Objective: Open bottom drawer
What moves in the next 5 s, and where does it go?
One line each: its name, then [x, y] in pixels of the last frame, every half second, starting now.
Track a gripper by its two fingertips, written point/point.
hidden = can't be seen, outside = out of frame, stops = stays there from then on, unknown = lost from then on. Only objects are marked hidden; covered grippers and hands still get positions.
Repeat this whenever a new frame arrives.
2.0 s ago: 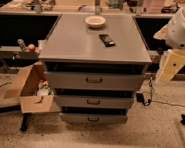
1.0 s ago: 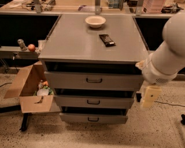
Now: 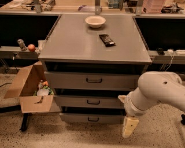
robot gripper with yellow fingers: [118, 97]/[125, 137] [117, 101]/[125, 139] [115, 105]/[124, 141] [113, 110]/[123, 144] [113, 116]/[123, 145] [112, 118]/[120, 146] [110, 120]/[116, 145] [111, 118]/[117, 143] [113, 113]/[119, 137] [113, 113]/[117, 135] [113, 113]/[116, 133]

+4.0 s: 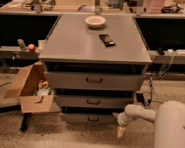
gray drawer with black handle: [94, 115] [94, 115] [94, 115] [94, 116] [93, 118] [93, 119] [93, 118] [93, 119] [93, 119] [93, 119] [93, 121]
robot gripper with yellow fingers: [113, 113]/[119, 137] [113, 113]/[117, 135] [113, 113]/[116, 133] [113, 114]/[115, 131] [113, 118]/[114, 130] [112, 119]/[113, 128] [112, 119]/[113, 127] [112, 119]/[114, 131] [112, 118]/[116, 135] [112, 117]/[117, 139] [112, 122]/[117, 141]

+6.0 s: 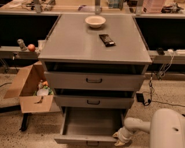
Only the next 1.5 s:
robot gripper with yellow fingers: [113, 136]/[115, 145] [113, 140]/[116, 147] stops

